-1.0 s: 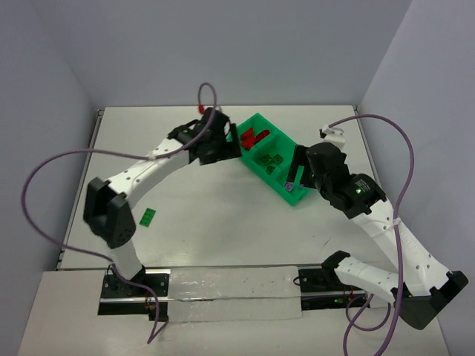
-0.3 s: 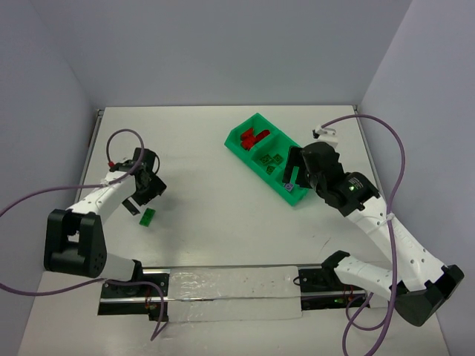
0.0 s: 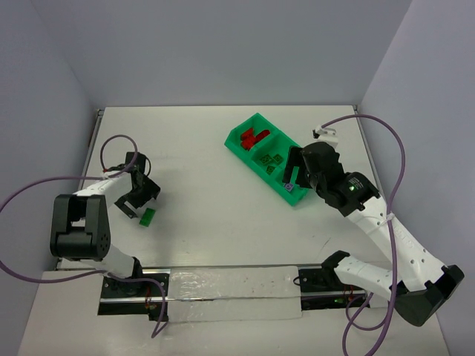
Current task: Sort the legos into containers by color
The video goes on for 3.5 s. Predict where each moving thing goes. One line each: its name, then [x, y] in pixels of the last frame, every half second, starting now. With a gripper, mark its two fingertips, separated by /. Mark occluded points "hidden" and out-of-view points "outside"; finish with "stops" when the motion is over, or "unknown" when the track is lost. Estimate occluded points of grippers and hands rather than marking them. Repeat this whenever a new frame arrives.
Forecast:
green lego brick: [148, 217] [153, 216] [158, 215] [173, 193] [225, 159] [269, 154] [279, 160] [282, 158]
robot's left gripper: [136, 215]/[154, 198] [145, 217]/[163, 200] [153, 217]/[164, 206] [161, 208]/[167, 203] [218, 147]/[226, 144] [269, 142]/[276, 140] [267, 148]/[286, 143] [209, 108]/[232, 102]
robot's right gripper: [286, 170]/[313, 174] [285, 170]/[313, 174] [285, 170]/[312, 174] [285, 170]/[312, 174] [290, 168]/[317, 172] [301, 168]/[329, 175] [304, 171]/[332, 178] [305, 170]/[333, 179]

